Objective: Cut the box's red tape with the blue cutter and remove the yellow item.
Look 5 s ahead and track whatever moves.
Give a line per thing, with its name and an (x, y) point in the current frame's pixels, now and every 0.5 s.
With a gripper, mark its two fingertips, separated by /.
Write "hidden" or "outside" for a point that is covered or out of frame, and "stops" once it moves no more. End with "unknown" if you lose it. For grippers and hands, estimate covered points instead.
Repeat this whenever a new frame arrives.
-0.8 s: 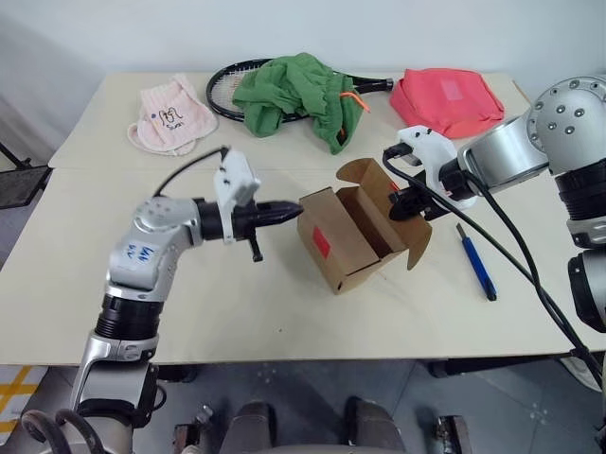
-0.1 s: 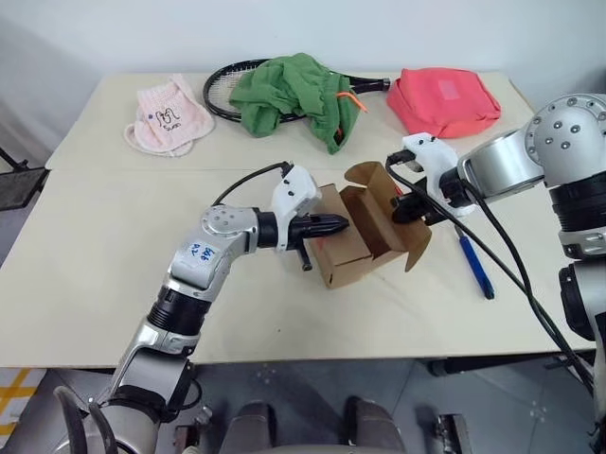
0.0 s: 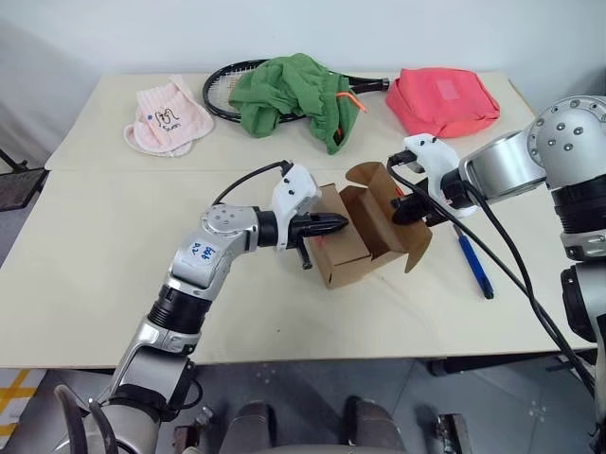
brown cardboard box: (367, 226) (368, 239) (368, 252) (368, 262) (366, 256) (363, 247) (363, 239) (363, 239) (364, 241) (377, 231) (377, 231)
yellow plush toy: hidden hidden hidden hidden hidden (331, 259) (325, 256) stops
left gripper: (348, 222)/(347, 219) (327, 233)/(326, 230) (307, 243)/(305, 240) (279, 265)/(277, 261) (317, 257)/(315, 253) (322, 255)/(320, 251) (303, 260)/(300, 256) (293, 260)/(291, 256) (288, 259)/(284, 252) (266, 270)/(252, 247) (233, 268)/(225, 231)
right gripper: (393, 219)/(392, 202) (397, 231)/(396, 217) (401, 244)/(400, 231) (404, 255)/(403, 244) (401, 249)/(401, 239) (399, 236)/(401, 225) (403, 225)/(405, 214) (398, 231)/(401, 221) (396, 238)/(404, 229) (434, 215)/(464, 195) (444, 260)/(457, 203)

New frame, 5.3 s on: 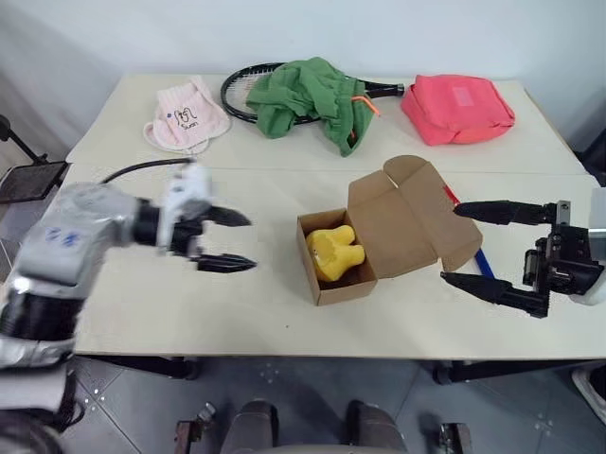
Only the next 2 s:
brown cardboard box: (377, 231) (377, 231) (394, 230) (386, 240) (389, 242)
yellow plush toy: (325, 253) (325, 253) (342, 256) (304, 135) (164, 249)
left gripper: (257, 265)/(252, 223) (330, 283)/(334, 248) (347, 261)/(345, 247) (295, 141)/(300, 133) (171, 250)/(151, 242)
right gripper: (440, 274)/(453, 210) (440, 288)/(450, 223) (446, 284)/(463, 222) (439, 253)/(464, 193) (375, 308)/(377, 244)

